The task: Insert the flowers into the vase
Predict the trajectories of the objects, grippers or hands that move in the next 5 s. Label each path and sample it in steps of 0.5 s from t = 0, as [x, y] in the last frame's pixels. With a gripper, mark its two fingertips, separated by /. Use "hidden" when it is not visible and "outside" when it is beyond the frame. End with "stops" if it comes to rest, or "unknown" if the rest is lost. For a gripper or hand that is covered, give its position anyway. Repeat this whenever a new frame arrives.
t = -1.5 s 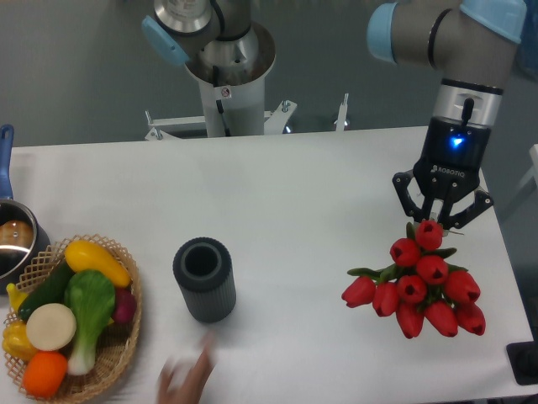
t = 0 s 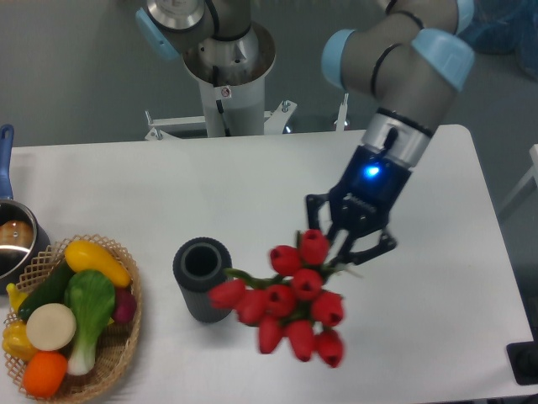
red tulip bouquet: [288, 295] [223, 261] [186, 213] [169, 189] [170, 185] [171, 192] [173, 200] [174, 208] [173, 215] [174, 227] [175, 233]
gripper: [326, 280]/[319, 276] [247, 271]/[241, 265] [198, 235]/[193, 229] [189, 223]/[185, 216] [188, 224]/[184, 218] [190, 229]/[185, 223] [192, 236]/[188, 230] [191, 238]/[187, 232] [189, 241]/[185, 235] [188, 248]/[184, 242] [189, 257]/[185, 251]

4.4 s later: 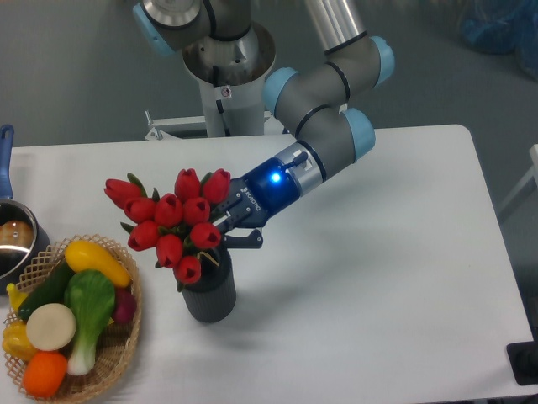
red tulip bouquet: [173, 226] [175, 232] [177, 238] [180, 242] [173, 248] [165, 253] [174, 252] [186, 244] [190, 241] [191, 240] [194, 236]
gripper: [188, 246]/[184, 240] [188, 256]/[185, 250] [191, 259]/[187, 253] [195, 263]/[190, 255] [198, 263]/[192, 253] [202, 268]/[189, 248] [204, 269]/[189, 247] [226, 277]/[194, 233] [240, 273]/[206, 231] [289, 278]/[251, 241] [425, 234]/[371, 213]

